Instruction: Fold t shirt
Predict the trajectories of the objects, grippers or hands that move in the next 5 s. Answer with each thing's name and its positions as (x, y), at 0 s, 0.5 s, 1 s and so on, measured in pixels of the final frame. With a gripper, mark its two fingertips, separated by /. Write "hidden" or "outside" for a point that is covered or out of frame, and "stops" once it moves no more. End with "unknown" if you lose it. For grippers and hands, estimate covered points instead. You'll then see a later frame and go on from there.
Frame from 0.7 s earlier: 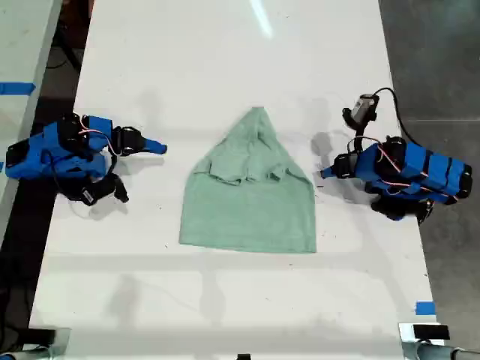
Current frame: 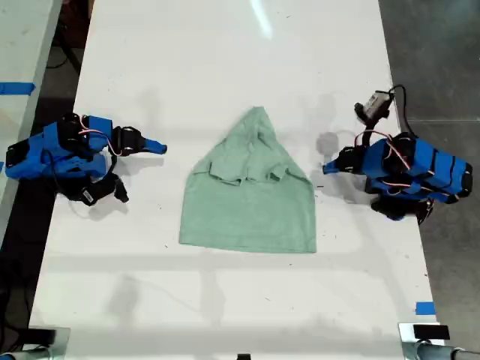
green t-shirt: (249, 193) (249, 193) (251, 194) (257, 196) (260, 196) (251, 196) (241, 196) (237, 196) stops
robot's right gripper: (326, 172)/(327, 172) (317, 189)/(326, 189) (322, 209)/(338, 210) (317, 210)/(319, 210) (305, 196)/(307, 196) (266, 212)/(271, 210) (266, 203)/(287, 197) (312, 177)/(326, 176) (324, 189)/(325, 189) stops

